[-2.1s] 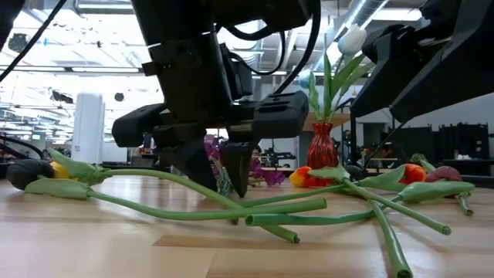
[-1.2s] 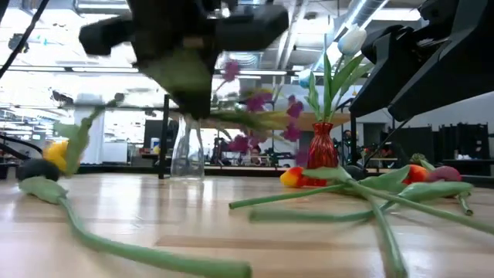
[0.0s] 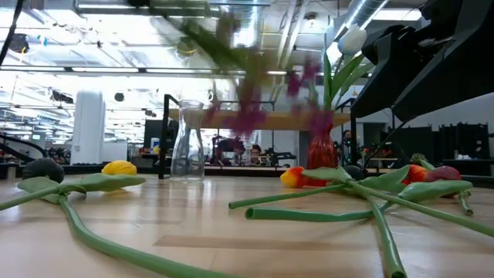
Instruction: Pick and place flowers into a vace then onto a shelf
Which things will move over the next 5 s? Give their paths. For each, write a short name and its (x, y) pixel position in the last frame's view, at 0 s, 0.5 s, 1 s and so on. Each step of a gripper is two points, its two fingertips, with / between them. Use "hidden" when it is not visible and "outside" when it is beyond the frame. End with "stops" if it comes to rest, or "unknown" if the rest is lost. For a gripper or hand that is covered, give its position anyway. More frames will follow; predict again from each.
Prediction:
purple flower bunch: (239, 66) hidden hidden hidden hidden hidden (110, 2) (111, 2) (115, 2) (132, 2) (150, 4)
robot's left gripper: (127, 7)/(128, 7) outside outside outside outside outside outside outside outside outside outside
robot's right gripper: (390, 116)/(353, 114) (355, 38)/(323, 58) outside outside outside outside outside outside outside outside outside

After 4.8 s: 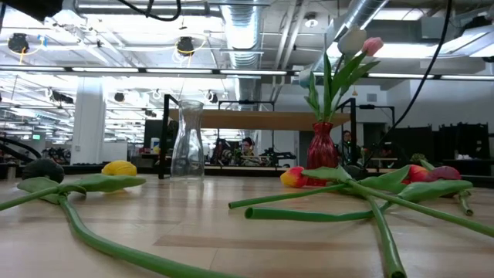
purple flower bunch: (150, 4) (150, 4) (154, 6) (168, 8) hidden hidden hidden (332, 8) (329, 13) (325, 19) (322, 24)
robot's right gripper: outside outside outside outside outside outside outside outside (322, 0)/(322, 0) (318, 18)/(318, 18) (308, 37)/(308, 37)

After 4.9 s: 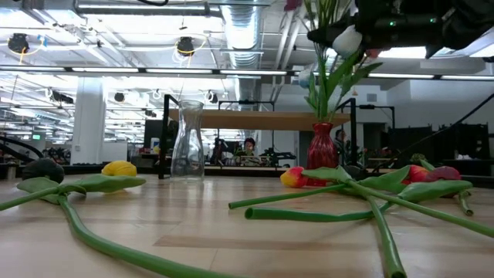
purple flower bunch: (323, 23) (322, 29) (320, 34) (319, 40) (316, 49) (311, 60) (309, 62) (308, 59) stops
robot's right gripper: (309, 34)/(309, 34) (308, 41)/(308, 41) (308, 45)/(308, 45) (308, 49)/(309, 51) (306, 50)/(308, 56) (313, 63)/(314, 73) (321, 51)/(320, 63) (335, 45)/(333, 57) (342, 5)/(336, 23) outside outside

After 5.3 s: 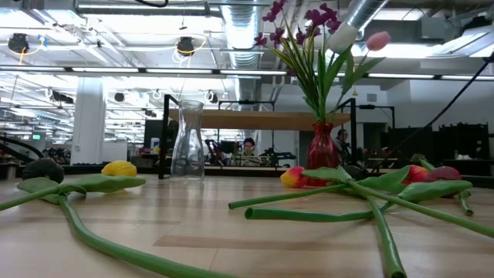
red tulip: (442, 181) (442, 181) (442, 181) (442, 181) (442, 181) (445, 183) (451, 180) (460, 170) (424, 113) (376, 44) hidden
robot's right gripper: outside (470, 17)/(459, 42) (444, 86)/(469, 100) (440, 146)/(475, 154) (442, 168)/(480, 173) (433, 186)/(471, 189) (440, 188)/(460, 189) (463, 182)/(464, 182) (457, 119)/(458, 119) (376, 7)/(376, 8) outside

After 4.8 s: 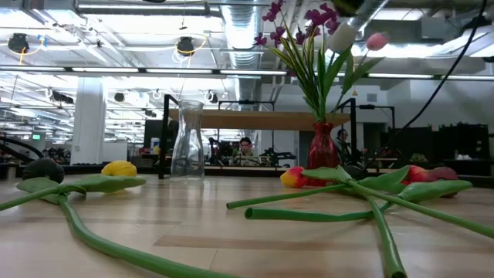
red tulip: (347, 2) hidden (257, 23) (252, 23) (253, 25) (253, 27) (216, 14) (192, 8) (185, 13) (181, 21) (178, 29)

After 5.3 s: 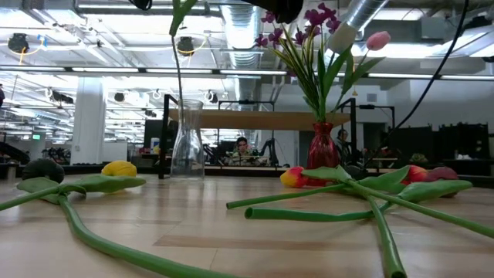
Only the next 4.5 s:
red tulip: (176, 35) (176, 66) (175, 80) stops
dusky pink tulip: (394, 198) (394, 198) (394, 198) (394, 198) (394, 198) (394, 199) (392, 200) (394, 186) (422, 113) (427, 12)
orange-yellow tulip: (367, 191) (367, 191) (367, 191) (367, 191) (367, 191) (367, 191) (367, 191) (359, 189) (323, 185) (309, 189)
black tulip: (377, 212) (377, 212) (377, 212) (377, 212) (377, 212) (377, 212) (374, 212) (358, 211) (325, 208) (324, 208)
robot's left gripper: outside (173, 15)/(171, 2) outside outside outside outside outside outside outside outside
robot's right gripper: outside outside (234, 8)/(235, 30) (270, 44)/(266, 66) (397, 141)/(381, 142) (424, 152)/(403, 153) (448, 219)/(430, 211) (427, 169)/(427, 169) (457, 99)/(456, 99) (421, 6)/(421, 6)

